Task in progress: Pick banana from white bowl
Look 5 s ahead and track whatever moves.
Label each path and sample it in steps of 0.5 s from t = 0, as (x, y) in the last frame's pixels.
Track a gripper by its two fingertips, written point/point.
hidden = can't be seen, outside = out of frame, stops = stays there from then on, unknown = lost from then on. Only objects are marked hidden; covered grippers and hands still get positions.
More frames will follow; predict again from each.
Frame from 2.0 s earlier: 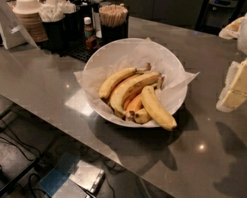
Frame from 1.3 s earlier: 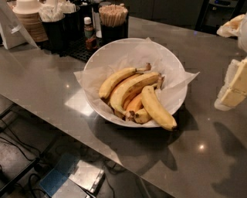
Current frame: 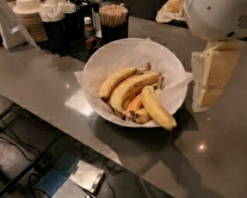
robot gripper: (157, 19)/(195, 110) (158, 49)/(175, 132) (153, 77)/(156, 150) (158, 75)/(161, 149) (178, 70)/(176, 145) (183, 73)/(176, 154) (187, 75)/(177, 163) (184, 78)/(172, 164) (181, 80)/(164, 165) (179, 88)/(159, 168) (176, 93)/(154, 169)

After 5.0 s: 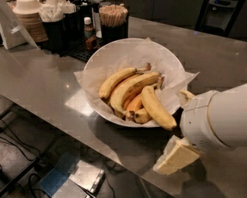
yellow banana: (157, 107) (156, 107) (156, 108) (155, 108) (154, 107) (152, 104) (151, 101) (149, 102) (149, 103) (151, 105) (155, 113)
robot gripper: (176, 93)/(154, 169) (172, 100)/(154, 159) (166, 110)/(156, 142) (166, 111)/(157, 137) (166, 112)/(159, 131) (162, 104)/(160, 124) (159, 96)/(160, 115) (156, 95)/(159, 113) (157, 95)/(159, 113) (159, 95)/(159, 119) (164, 83)/(158, 137)

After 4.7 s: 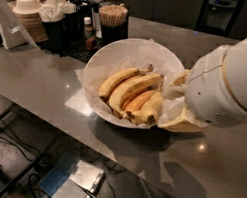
yellow banana: (152, 108) (156, 116) (157, 120) stops
robot gripper: (162, 94)/(158, 125) (166, 77)/(158, 143) (169, 68)/(158, 154) (172, 64)/(159, 159) (172, 64)/(159, 159) (172, 64)/(160, 159) (176, 71)/(163, 166) (179, 82)/(165, 176) (176, 93)/(162, 185) (177, 87)/(155, 184) (176, 87)/(154, 184)

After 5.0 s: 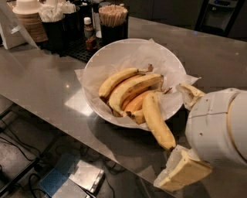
yellow banana: (157, 120) (157, 120) (157, 119) (157, 117) (158, 113) (159, 110) (160, 109) (162, 103) (169, 97) (178, 95) (191, 114)
robot gripper: (176, 87)/(154, 184) (178, 88)/(153, 179) (180, 93)/(150, 173) (178, 102)/(150, 164) (170, 114)/(154, 148) (171, 115)/(159, 137) (172, 115)/(162, 133) (177, 107)/(167, 125) (185, 99)/(175, 117) (195, 97)/(184, 117) (210, 120)/(196, 140)

